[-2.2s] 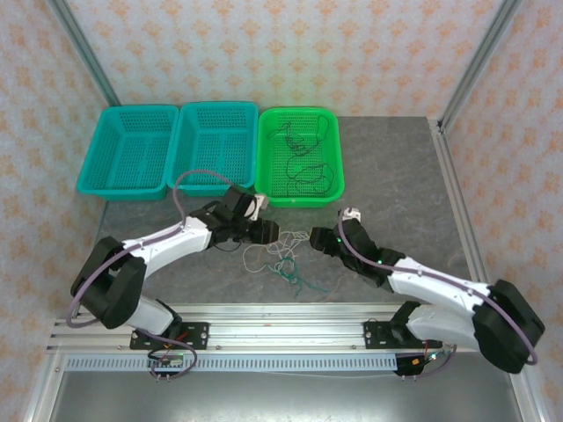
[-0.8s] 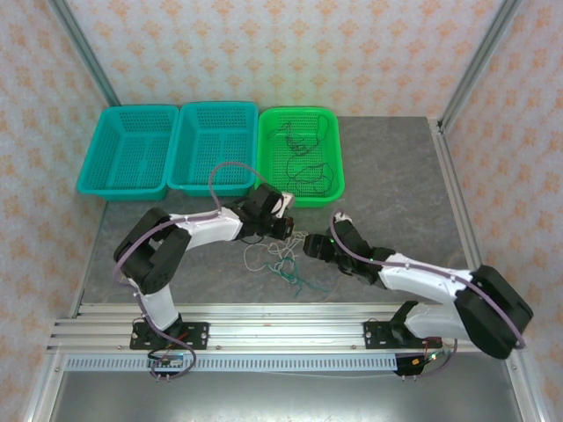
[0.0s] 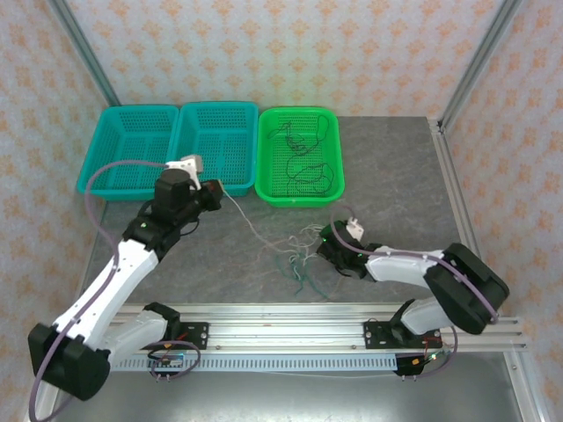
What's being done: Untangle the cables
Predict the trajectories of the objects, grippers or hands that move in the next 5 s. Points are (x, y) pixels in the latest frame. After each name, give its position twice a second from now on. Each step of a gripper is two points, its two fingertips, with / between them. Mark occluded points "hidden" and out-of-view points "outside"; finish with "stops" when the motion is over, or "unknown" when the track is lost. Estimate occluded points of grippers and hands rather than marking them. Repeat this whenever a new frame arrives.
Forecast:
white cable: (267, 230) (259, 238) (251, 239) (258, 243) (266, 246) (269, 250) (267, 249) (259, 237) (220, 233) (214, 134) (222, 144)
white cable: (304, 244) (308, 249) (304, 258) (311, 256) (318, 253) (321, 251) (321, 247) (333, 233) (371, 230) (359, 241) (355, 248)
white cable: (302, 257) (311, 258) (306, 263) (315, 261) (324, 258) (327, 258) (329, 256) (341, 249) (368, 250) (355, 254) (351, 256)
green cable: (300, 275) (307, 267) (310, 275) (320, 274) (329, 273) (334, 273) (335, 272) (342, 267) (366, 273) (347, 268) (341, 266)
robot's left gripper: (220, 184)/(220, 184) (216, 197)/(216, 197) (190, 200)/(190, 200) (172, 243)/(172, 243) (211, 234)/(223, 231) (274, 226)/(291, 236) (293, 241)/(293, 241) (246, 212)/(247, 213) (200, 210)/(200, 209) (184, 101)/(185, 101) (195, 70)/(195, 70)
robot's right gripper: (328, 246)/(328, 246) (313, 229)/(330, 228) (283, 249)/(300, 239) (312, 243)/(313, 243) (309, 239)/(309, 239) (305, 244)/(305, 244) (309, 242)/(309, 242) (337, 226)/(337, 226) (374, 240)/(375, 241) (356, 231)/(356, 232) (347, 234)/(348, 235)

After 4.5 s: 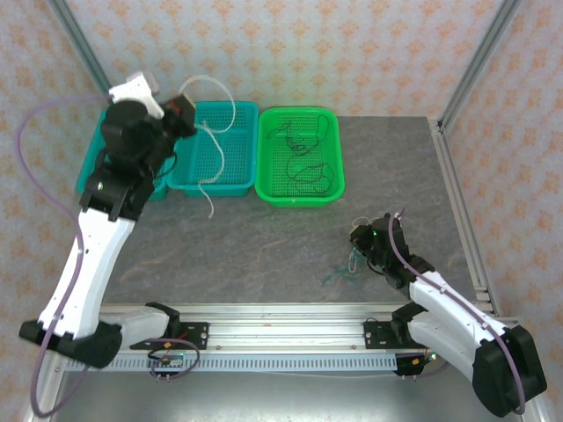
white cable: (214, 134) (222, 144) (231, 155) stops
white cable: (359, 241) (355, 248) (352, 254) (319, 262) (306, 259) (311, 250) (310, 246) (308, 242) stops
white cable: (355, 254) (351, 256) (346, 259) (310, 264) (294, 264) (296, 260) (296, 260) (296, 260) (296, 260) (296, 260) (302, 259)
green cable: (347, 268) (341, 266) (336, 263) (301, 270) (286, 272) (289, 268) (289, 268) (289, 268) (289, 268) (289, 268) (293, 265)
robot's left gripper: (184, 99)/(185, 99) (196, 71)/(196, 71) (211, 128)/(233, 119) (239, 133)/(263, 135) (261, 184)/(283, 188) (288, 218)/(309, 224) (281, 223)/(302, 227) (279, 221)/(300, 225) (282, 202)/(298, 195) (294, 212)/(307, 202) (311, 221)/(313, 219)
robot's right gripper: (356, 231)/(356, 232) (347, 234)/(348, 235) (346, 229)/(347, 229) (304, 244)/(306, 244) (311, 215)/(330, 214) (328, 224)/(345, 228) (321, 231)/(331, 231) (327, 226)/(327, 226) (326, 219)/(326, 219) stops

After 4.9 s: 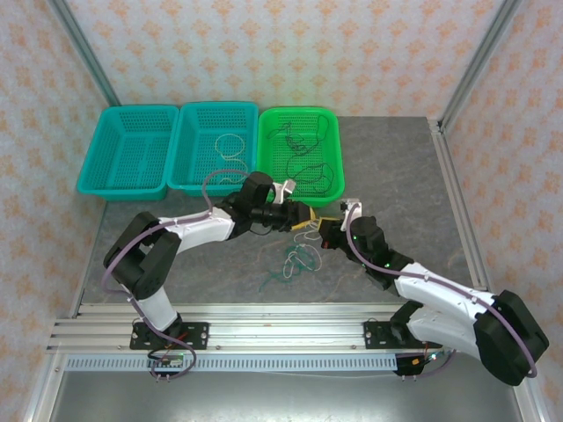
white cable: (307, 242) (320, 237) (333, 233) (323, 223) (310, 218) (287, 228) (273, 229) (259, 229) (274, 237) (280, 241) (284, 244)
white cable: (296, 260) (323, 254) (350, 247) (343, 240) (330, 240) (316, 247) (311, 254) (307, 262) (322, 248) stops
green cable: (289, 268) (311, 254) (333, 240) (327, 235) (325, 241) (333, 257) (317, 266) (301, 276) (318, 268) stops
robot's left gripper: (310, 222)/(315, 218) (302, 214)/(302, 214) (288, 208)/(288, 208) (280, 201)/(280, 201) (260, 184)/(260, 184) (245, 193)/(245, 193) (244, 192)/(244, 192) (200, 186)/(200, 186) (198, 222)/(198, 222) (240, 232)/(255, 234) (266, 232)/(280, 238)
robot's right gripper: (321, 220)/(321, 220) (331, 219)/(331, 219) (383, 241)/(384, 242) (331, 233)/(348, 233) (356, 217)/(369, 226) (343, 214)/(357, 221) (280, 248)/(296, 240) (302, 239)/(303, 239) (336, 226)/(337, 226) (319, 228)/(319, 228) (315, 230)/(316, 230)

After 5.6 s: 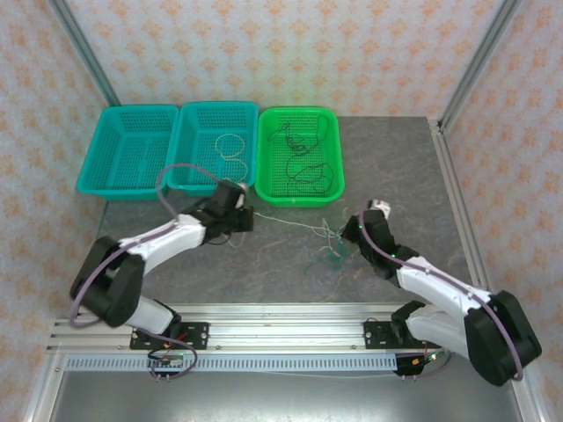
white cable: (281, 228) (257, 227) (246, 200) (243, 156) (240, 112) (224, 136) (214, 155) stops
white cable: (335, 237) (382, 244) (390, 244) (374, 238) (358, 232) (356, 232) (329, 234) (307, 239) (301, 245) (294, 250) (292, 252)
green cable: (332, 256) (369, 253) (375, 254) (360, 257) (346, 261) (344, 261) (328, 266) (314, 271) (308, 275) (302, 279) (300, 280)
robot's left gripper: (251, 219)/(251, 219) (221, 210)/(221, 210) (217, 210)/(217, 210) (233, 153)/(233, 153) (201, 51)/(201, 51) (200, 101)/(216, 95) (194, 99)/(220, 90) (244, 172)/(267, 173) (260, 229)/(276, 226) (267, 242)/(276, 240) (270, 245)/(282, 242)
robot's right gripper: (353, 220)/(353, 220) (414, 237)/(414, 237) (401, 224)/(401, 225) (360, 229)/(361, 229) (361, 225)/(362, 225) (366, 224)/(366, 225) (348, 225)/(348, 226) (303, 233)/(313, 233) (324, 225)/(336, 226) stops

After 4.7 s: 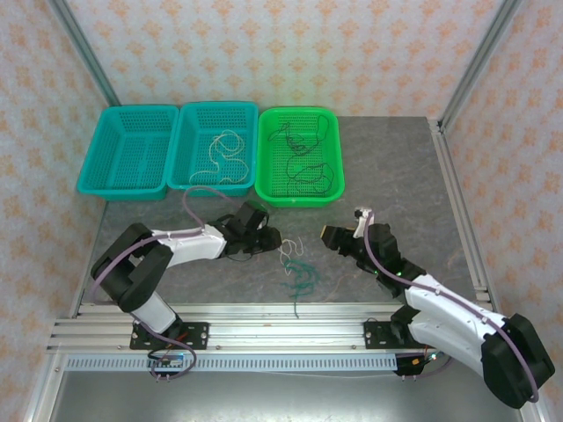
white cable: (291, 252) (292, 252) (296, 254) (297, 251) (287, 238) (253, 190) (215, 135) (225, 141) (230, 144) stops
robot's left gripper: (270, 243)/(279, 241) (271, 244)/(283, 241) (291, 244)/(292, 244) (290, 233)/(290, 233) (280, 221)/(280, 221) (237, 170)/(237, 170) (199, 115)/(200, 115) (194, 126)/(213, 114) (248, 209)/(269, 213) (241, 227)/(264, 230) (270, 242)/(289, 239)
robot's right gripper: (325, 228)/(337, 229) (325, 227)/(337, 229) (324, 229)/(336, 231) (311, 242)/(324, 244) (293, 246)/(307, 246) (298, 241)/(313, 241) (307, 226)/(322, 228) (312, 229)/(328, 231) (298, 255)/(313, 253) (294, 259)/(299, 257) (297, 239)/(297, 239)

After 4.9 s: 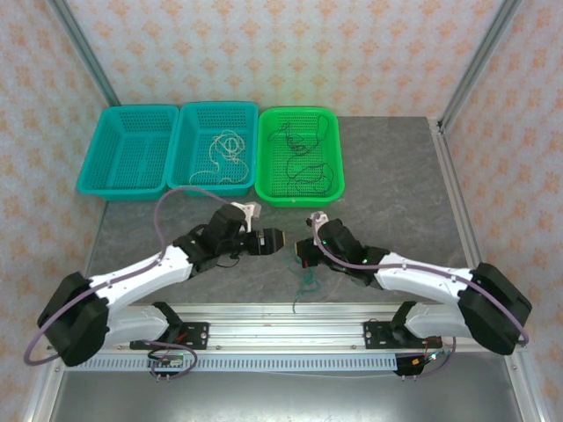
green cable: (304, 279) (295, 264) (289, 256) (297, 252) (300, 245) (302, 238) (300, 231) (295, 222) (285, 222) (280, 223) (279, 219)
robot's left gripper: (263, 239)/(283, 238) (286, 236)/(295, 234) (291, 234)/(292, 234) (287, 223)/(298, 225) (295, 217)/(304, 218) (300, 213)/(301, 213) (302, 209)/(302, 209) (300, 202)/(300, 202) (278, 191)/(278, 191) (279, 195)/(279, 195) (280, 196)/(280, 196)
robot's right gripper: (298, 244)/(298, 244) (298, 227)/(298, 227) (294, 226)/(295, 226) (305, 220)/(305, 221) (308, 211)/(308, 211) (308, 209)/(314, 217) (314, 234)/(332, 235) (299, 219)/(302, 219) (306, 221)/(311, 220) (287, 236)/(306, 222) (276, 217)/(292, 202)

